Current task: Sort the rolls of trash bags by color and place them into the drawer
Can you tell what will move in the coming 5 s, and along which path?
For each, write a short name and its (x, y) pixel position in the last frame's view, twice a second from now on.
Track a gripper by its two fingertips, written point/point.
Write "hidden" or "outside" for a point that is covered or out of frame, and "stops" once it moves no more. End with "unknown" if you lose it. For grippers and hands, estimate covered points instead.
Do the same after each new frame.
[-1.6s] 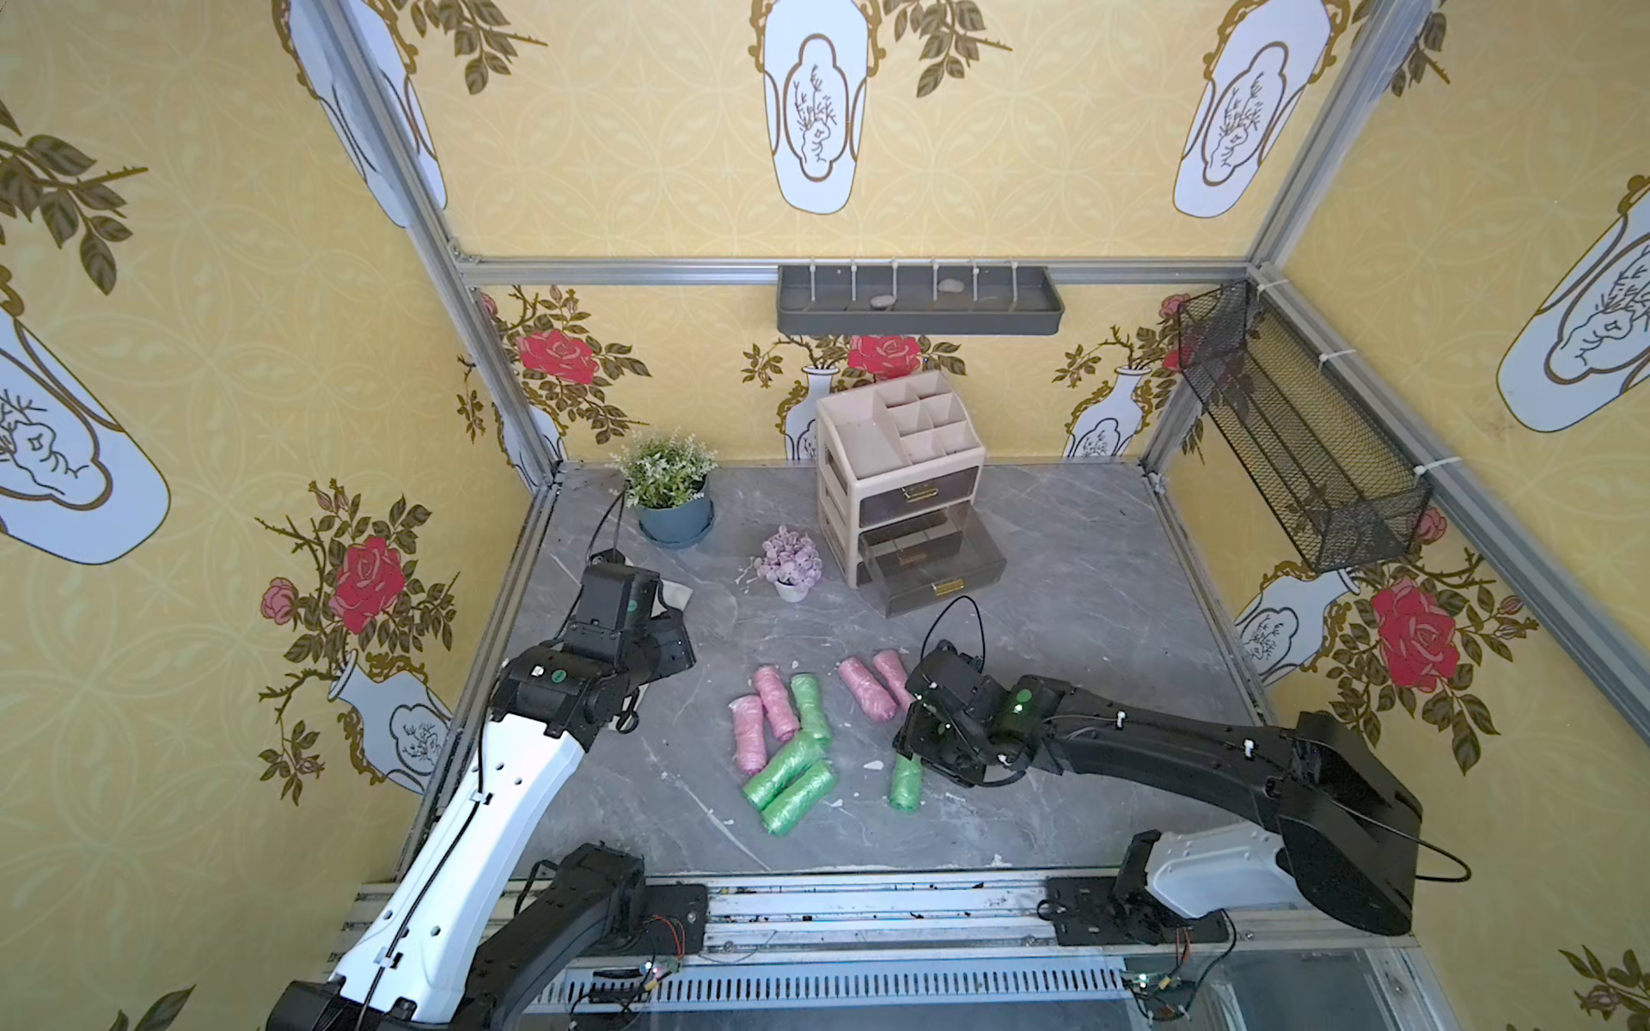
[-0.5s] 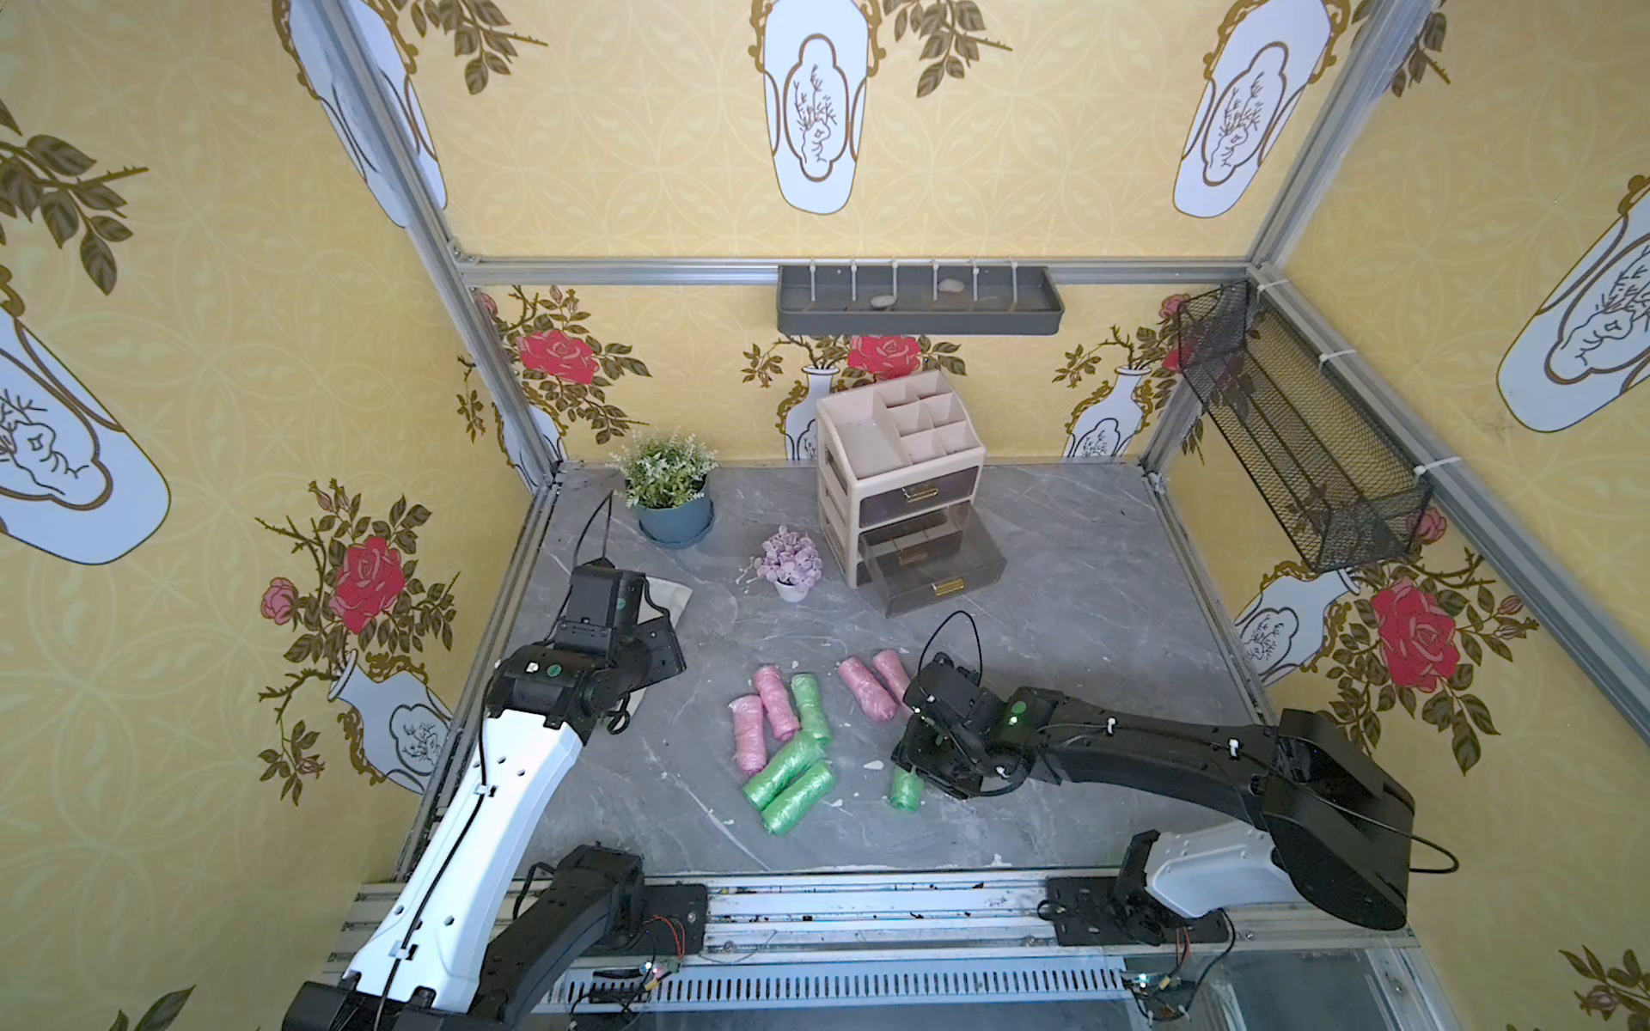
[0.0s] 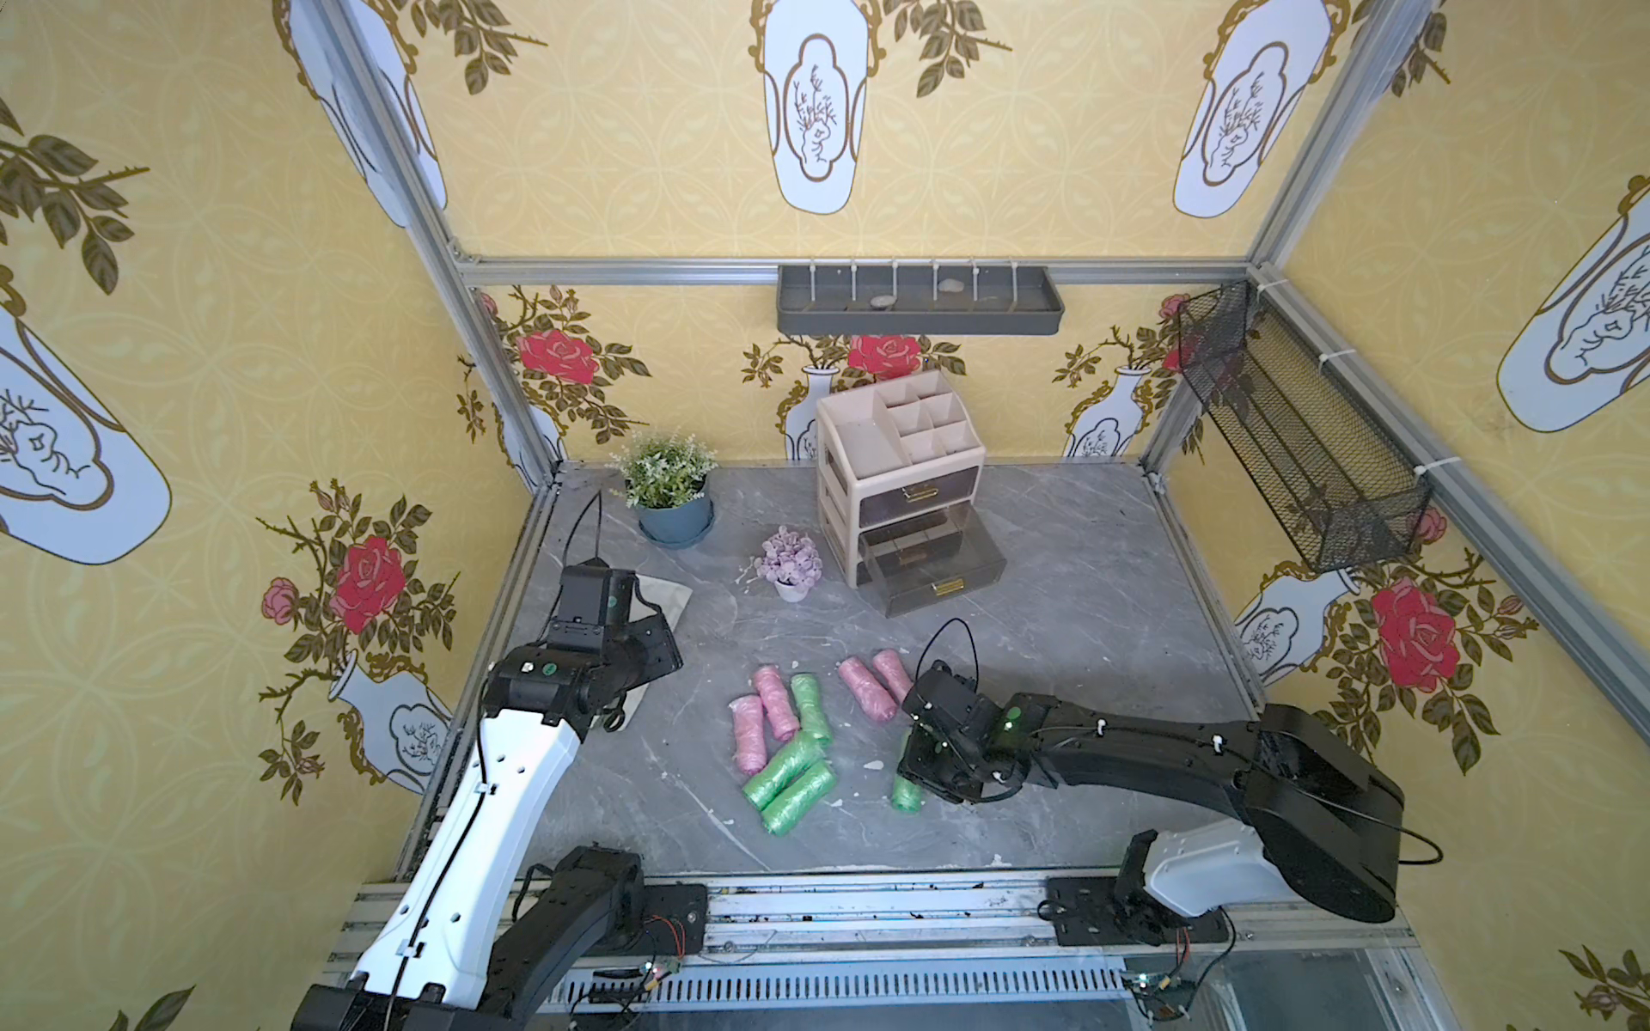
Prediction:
green trash bag roll: (913, 776) (922, 722) (939, 652) (972, 552) (954, 541) (946, 536) (938, 528) stops
robot's left gripper: (629, 658)/(672, 641) (629, 657)/(671, 638) (628, 656)/(670, 637) (627, 656)/(669, 637) (626, 657)/(668, 638) (626, 658)/(668, 638) (629, 658)/(671, 639) (631, 659)/(673, 640) (631, 659)/(673, 641) (632, 661)/(674, 642) (668, 667)/(707, 654)
robot's right gripper: (900, 771)/(921, 782) (904, 768)/(913, 773) (955, 633)/(962, 642) (969, 550)/(975, 561) (948, 535)/(954, 547) (940, 528)/(944, 539) (931, 519)/(936, 531) (929, 511)/(934, 527) (927, 507)/(934, 525) (934, 496)/(941, 515) (965, 517)/(976, 539)

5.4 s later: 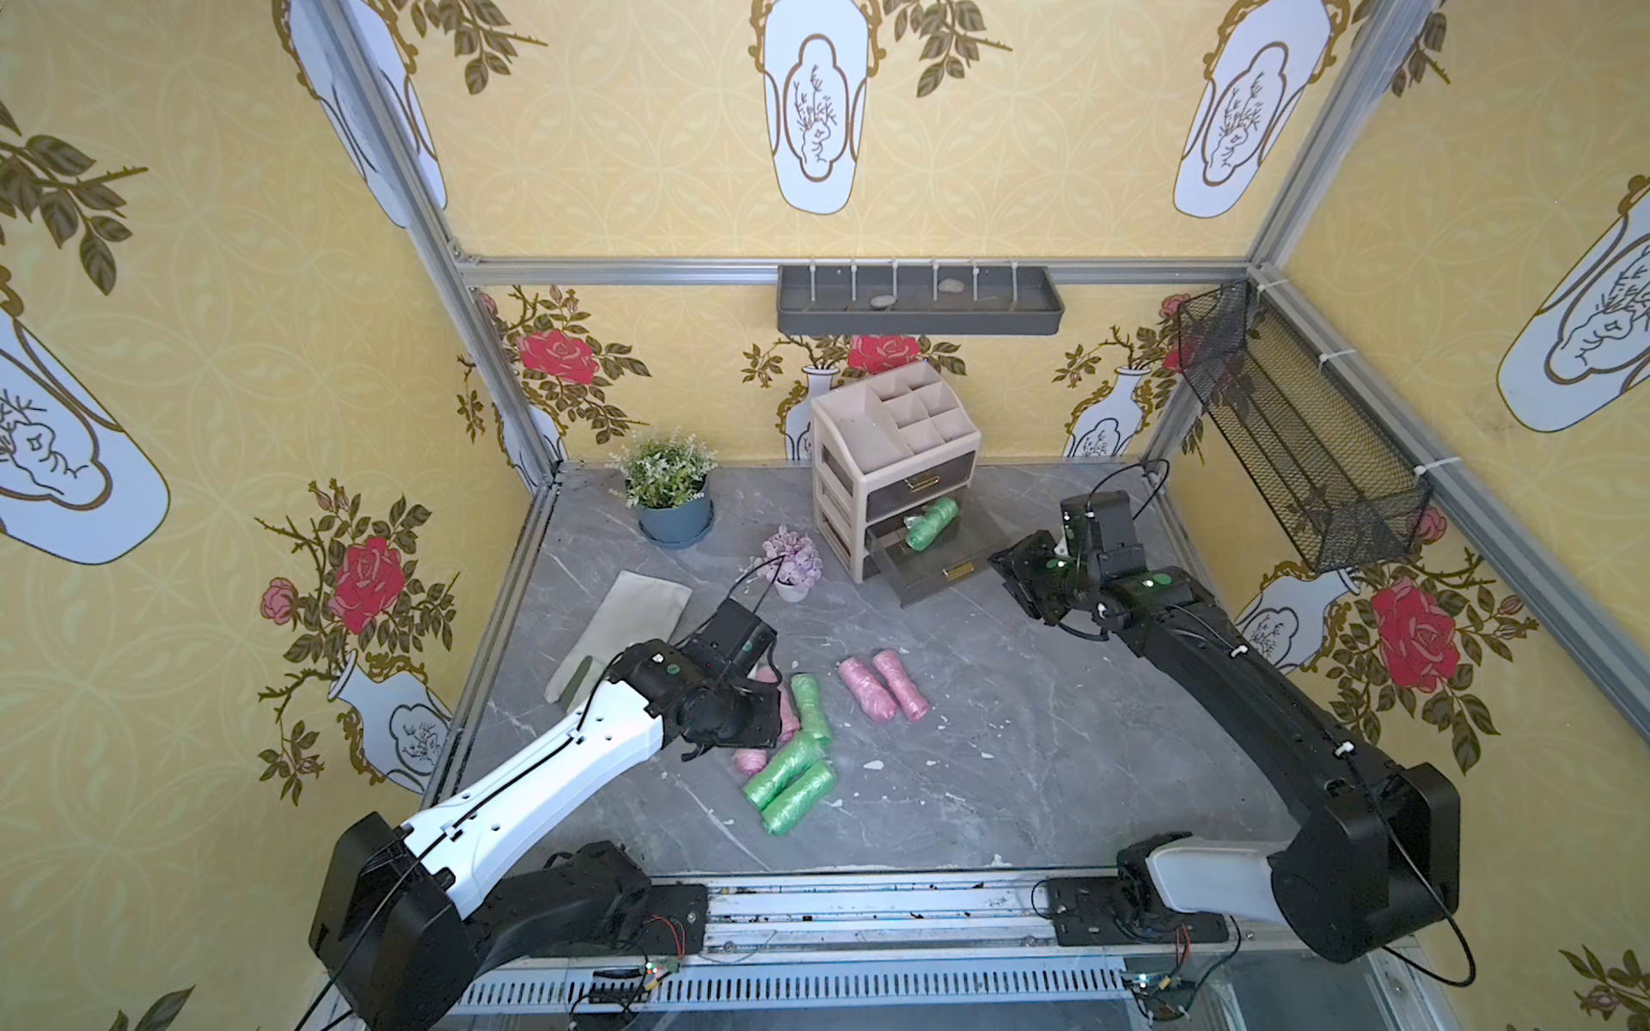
green trash bag roll: (799, 796) (799, 796) (804, 804) (815, 804) hidden hidden (957, 528) stops
robot's left gripper: (742, 728)/(779, 729) (783, 786)/(818, 798) (791, 800)/(818, 814) (807, 802)/(819, 808) (839, 691)/(850, 698) (878, 577)/(888, 584) (942, 518)/(950, 524) (958, 520)/(965, 527) (954, 531)/(960, 538) (944, 529)/(952, 538) (939, 519)/(958, 540)
robot's right gripper: (990, 558)/(1004, 580) (1030, 575)/(1043, 598) (1039, 588)/(1052, 611) (1039, 592)/(1052, 616) (1057, 594)/(1069, 618) (1064, 605)/(1076, 629) (1072, 620)/(1085, 645) stops

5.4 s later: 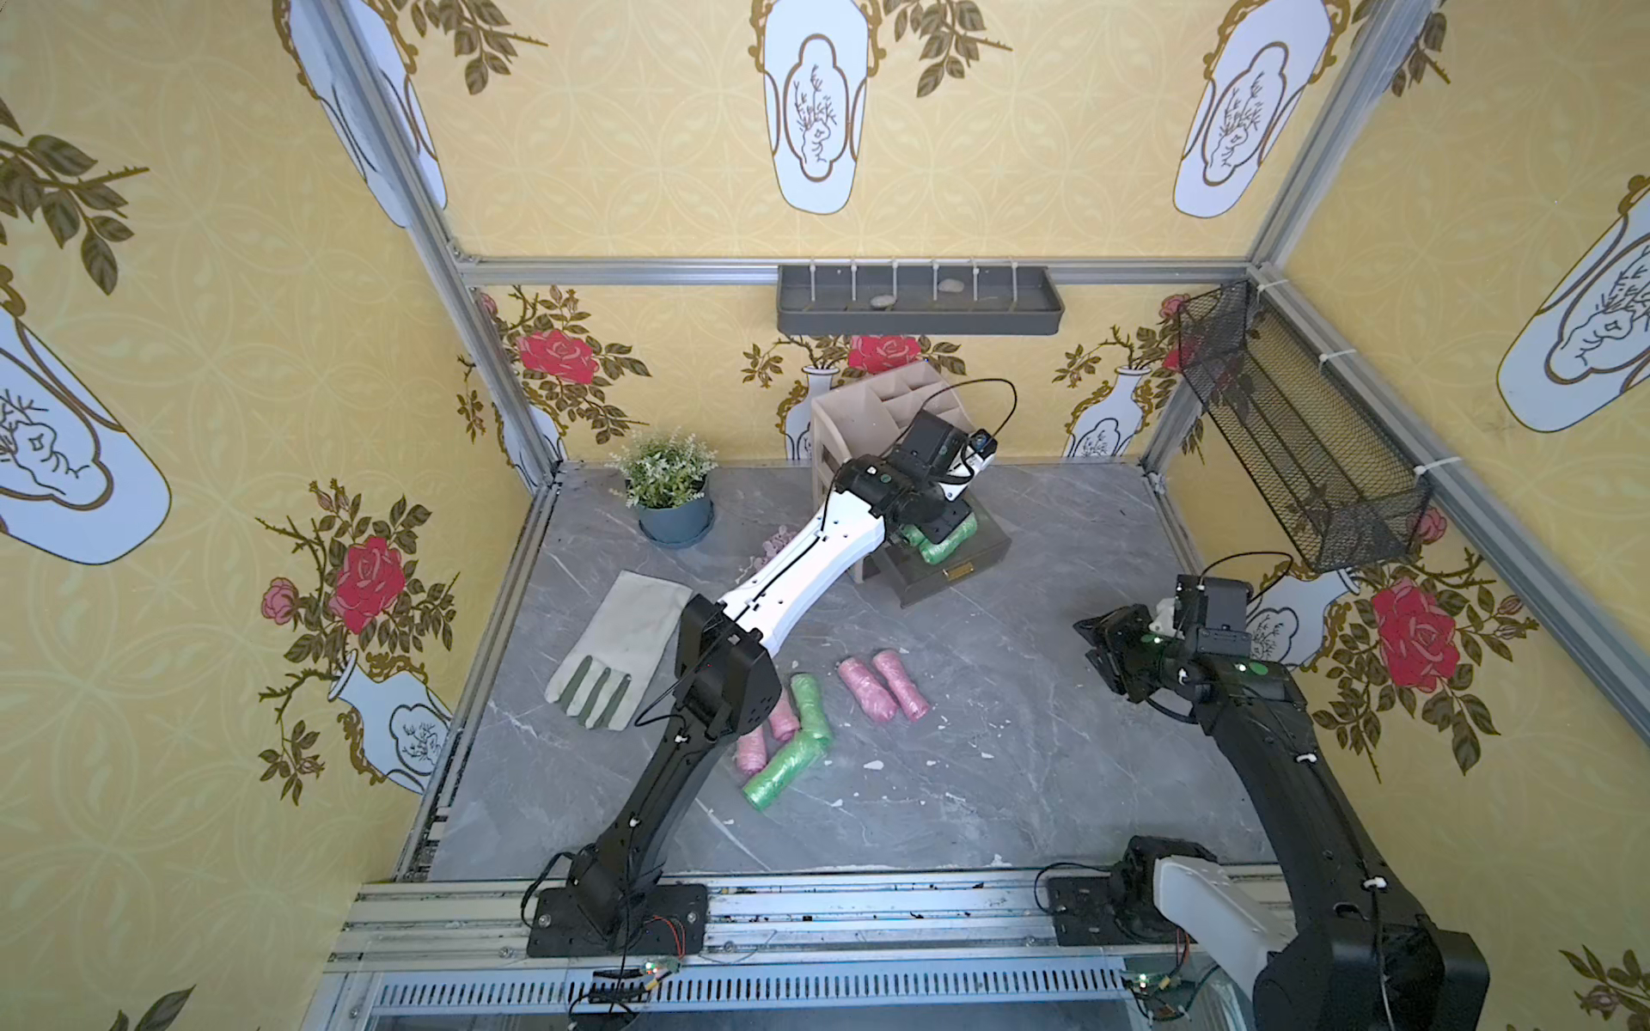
green trash bag roll: (784, 768) (784, 768) (784, 768) (784, 768) (781, 771) (779, 775) (781, 781) (804, 732) (995, 562) (985, 549) (975, 536)
robot's left gripper: (936, 493)/(959, 516) (909, 474)/(944, 506) (756, 535)/(813, 553) (602, 608)/(683, 603) (582, 635)/(663, 628) (584, 640)/(662, 631) (594, 643)/(670, 633) (598, 644)/(673, 634) (607, 644)/(679, 636) (617, 641)/(686, 634) (621, 641)/(690, 634)
robot's right gripper: (1076, 625)/(1087, 651) (1075, 621)/(1085, 646) (928, 675)/(951, 694) (812, 702)/(839, 728) (782, 727)/(804, 760) (775, 763)/(793, 790) (780, 770)/(789, 784) (799, 709)/(809, 719) (994, 545)/(1003, 556) (989, 513)/(999, 524) (972, 503)/(982, 513)

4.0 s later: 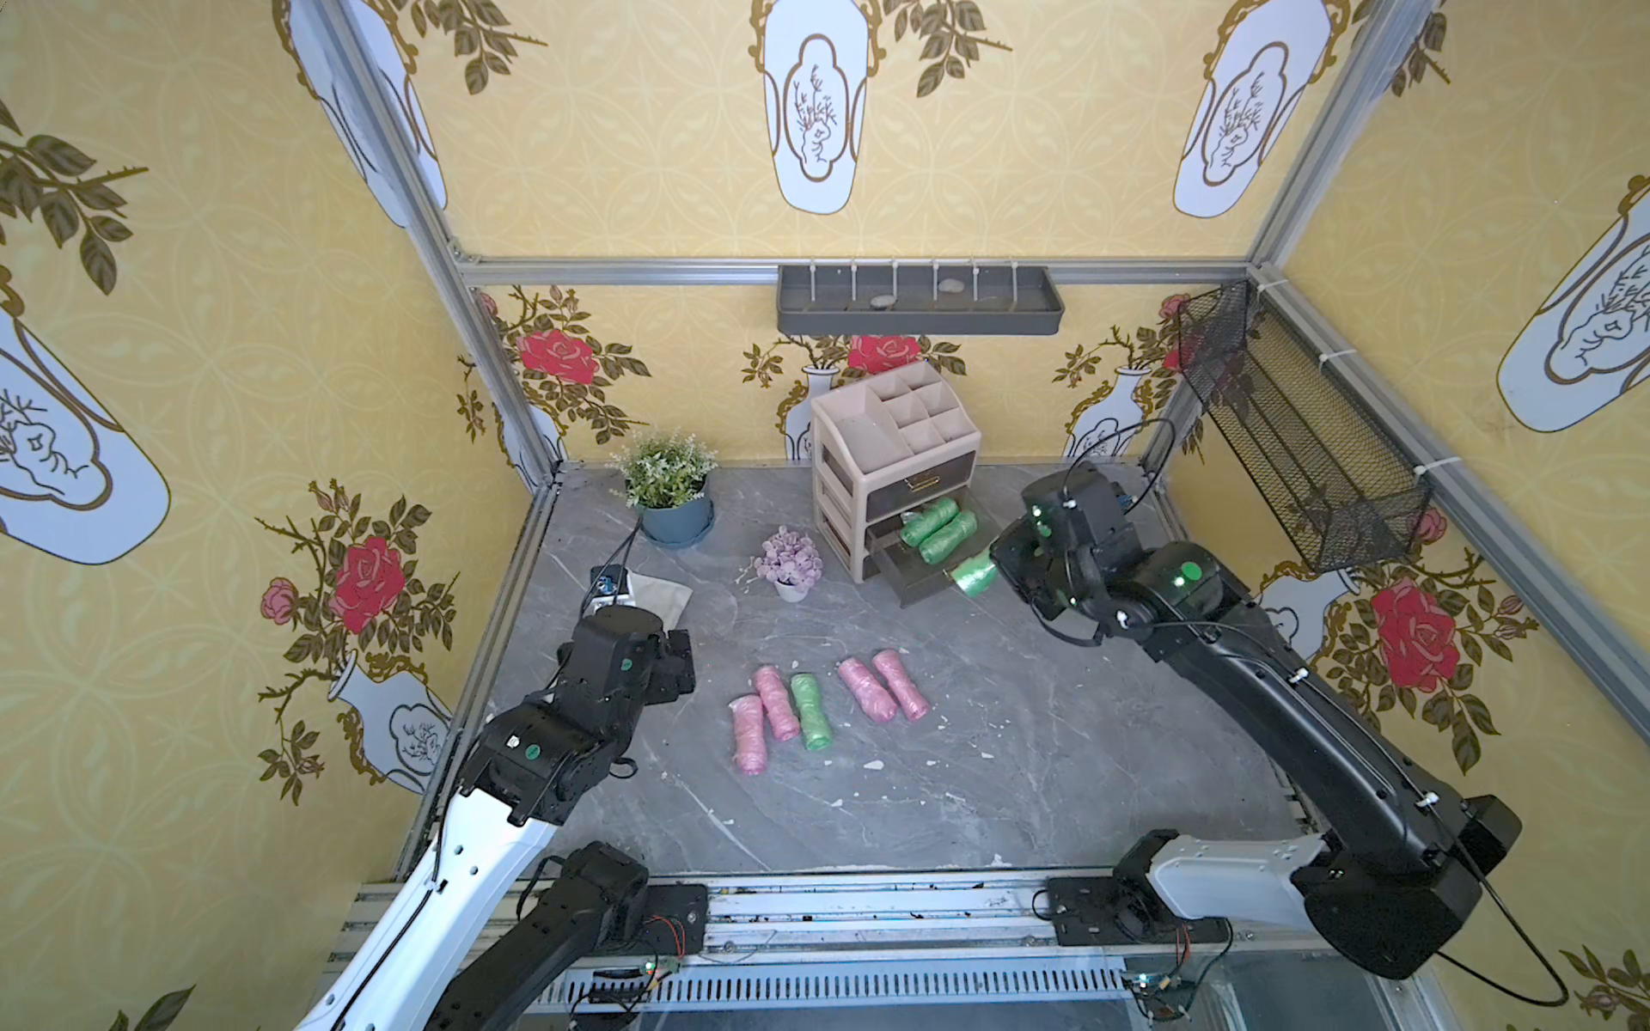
green trash bag roll: (995, 562) (985, 549) (975, 536) (968, 531) (963, 537) stops
robot's right gripper: (994, 545)/(1003, 556) (989, 513)/(999, 524) (972, 503)/(982, 513) (966, 518)/(977, 528) (961, 527)/(973, 538) (958, 529)/(976, 544) (957, 518)/(979, 537) (960, 521)/(969, 528) (948, 544)/(949, 545) (942, 523)/(951, 531) (896, 509)/(916, 518)

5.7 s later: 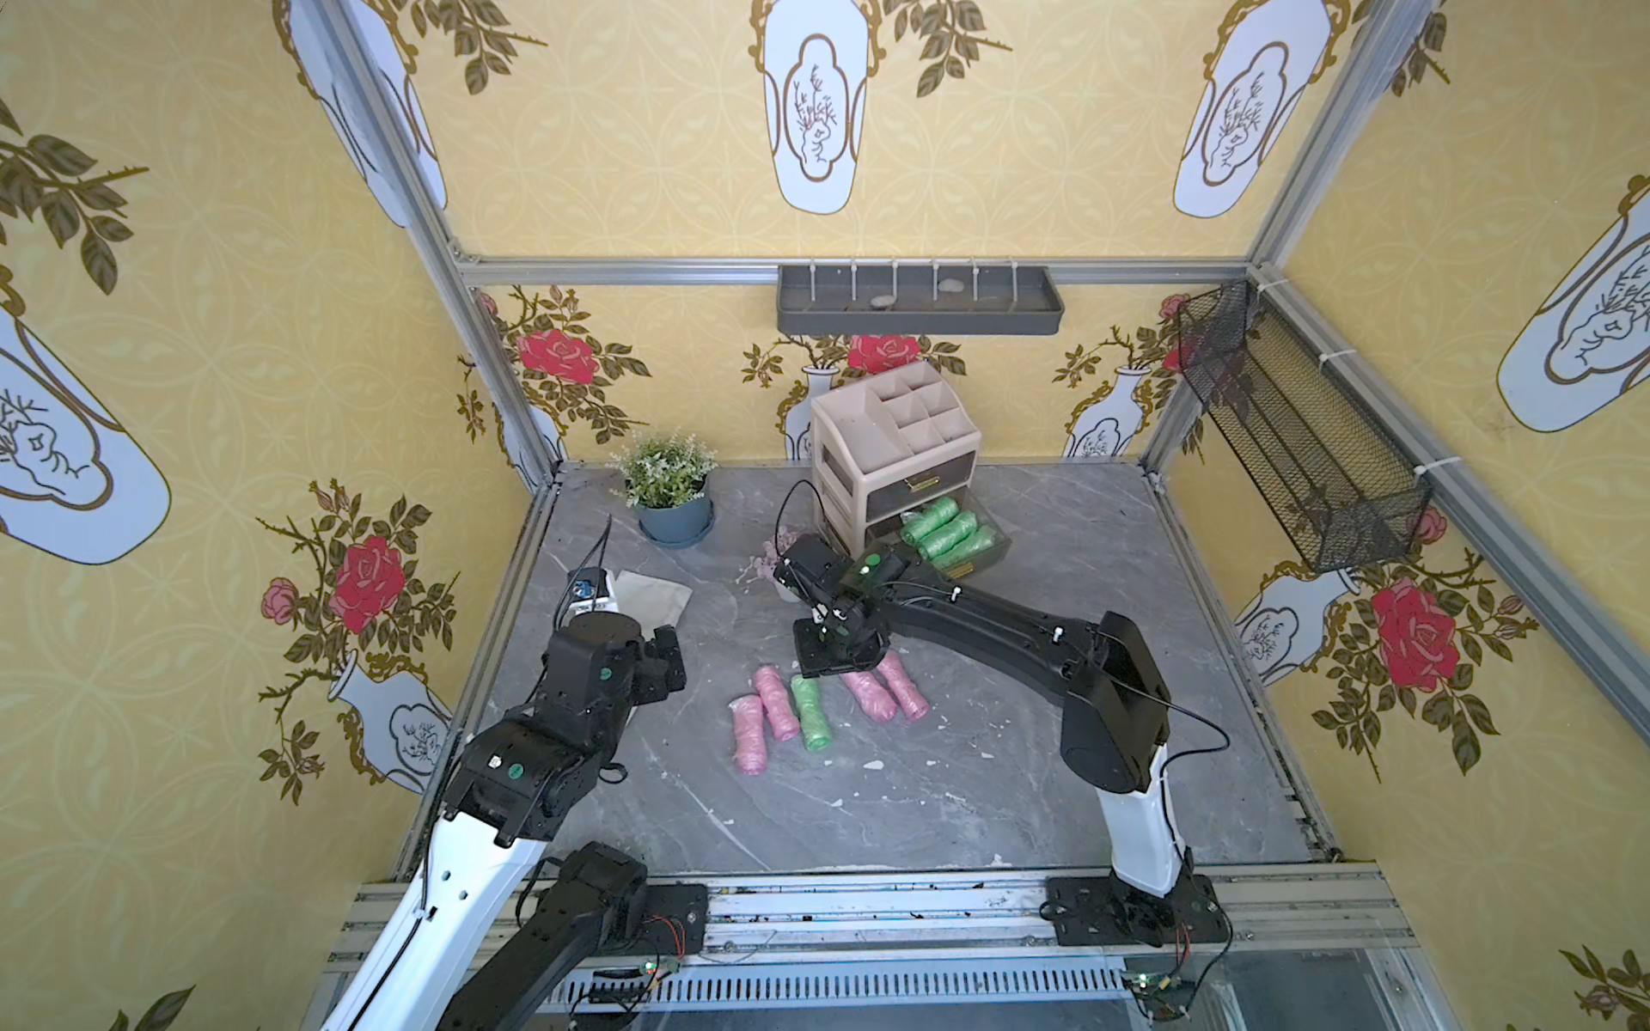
green trash bag roll: (809, 711) (809, 711) (812, 711) (815, 702) (830, 635) (908, 533) (925, 518) (920, 518) (913, 534) (907, 539) (897, 549)
robot's right gripper: (805, 670)/(836, 665) (796, 699)/(824, 695) (799, 719)/(823, 715) (808, 712)/(819, 710) (817, 641)/(827, 638) (905, 535)/(916, 534) (922, 527)/(932, 526) (915, 527)/(924, 524) (907, 545)/(916, 542) (901, 554)/(912, 551) (893, 559)/(909, 554)

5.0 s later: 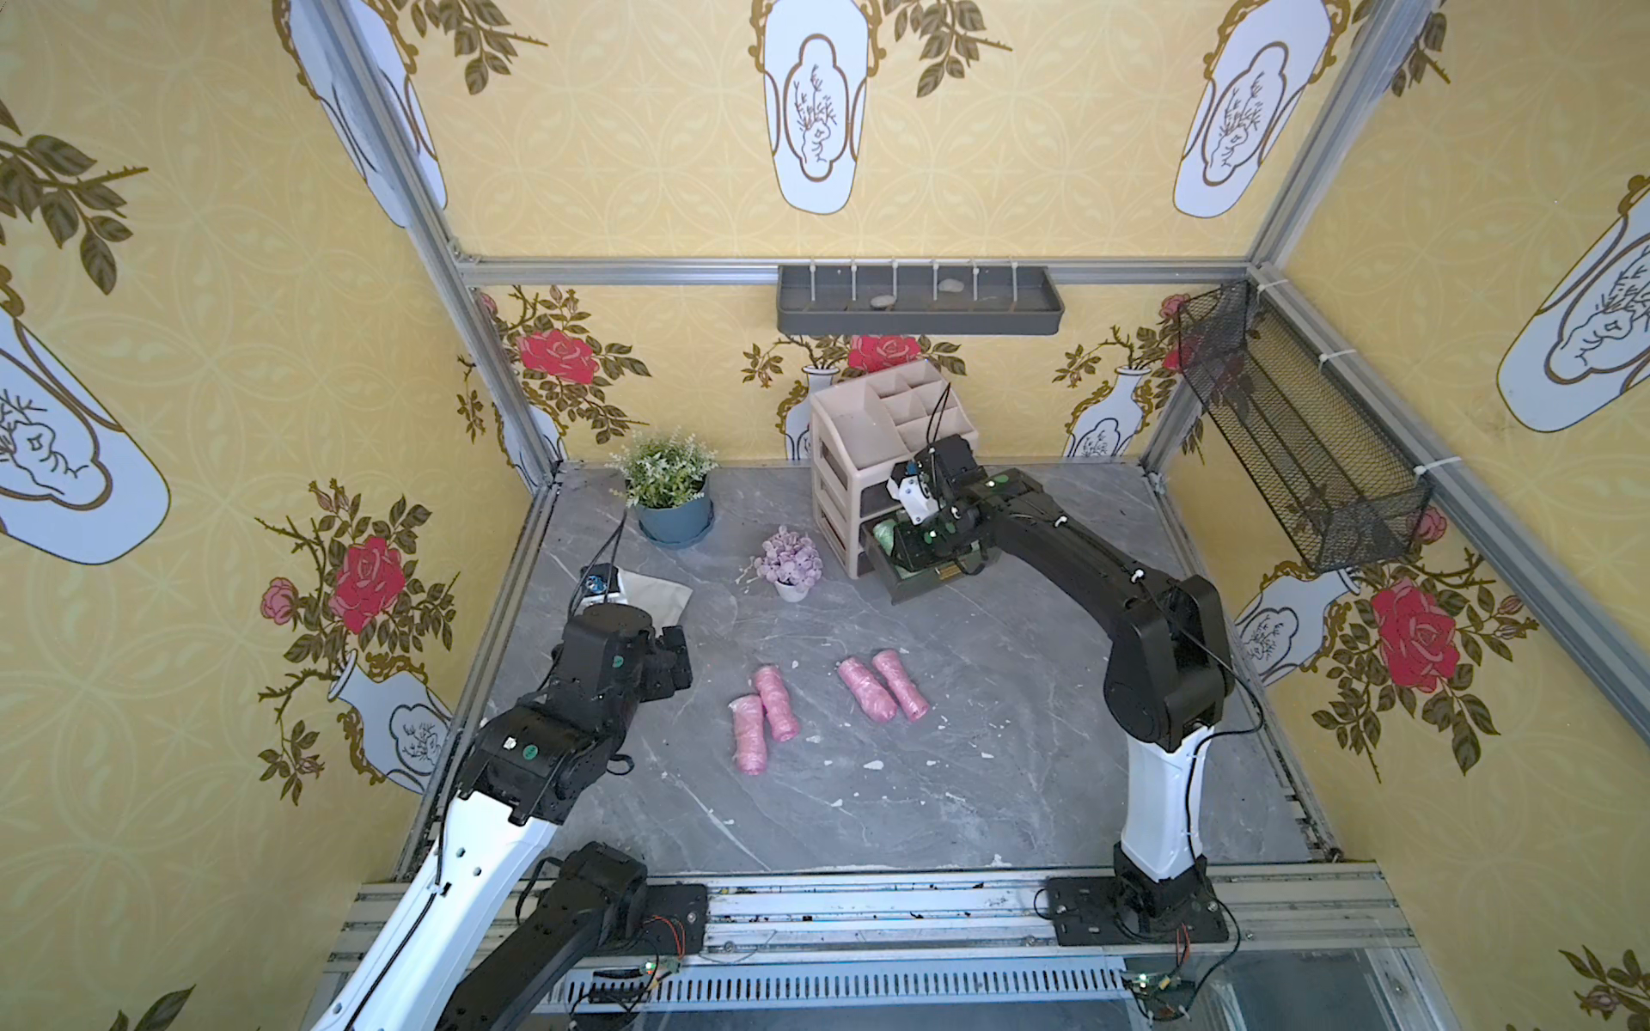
robot's left gripper: (603, 644)/(675, 632) (603, 644)/(675, 632) (625, 606)/(690, 597) (731, 441)/(793, 434) (792, 448)/(841, 435) (828, 456)/(870, 441) (837, 451)/(862, 443) stops
robot's right gripper: (893, 559)/(909, 554) (894, 549)/(913, 544) (941, 528)/(962, 526) (1005, 540)/(1020, 548) (1013, 560)/(1028, 569) (1009, 578)/(1024, 587) (997, 602)/(1009, 611) (969, 613)/(978, 620) (958, 615)/(965, 622) (935, 592)/(941, 599) (930, 561)/(937, 568)

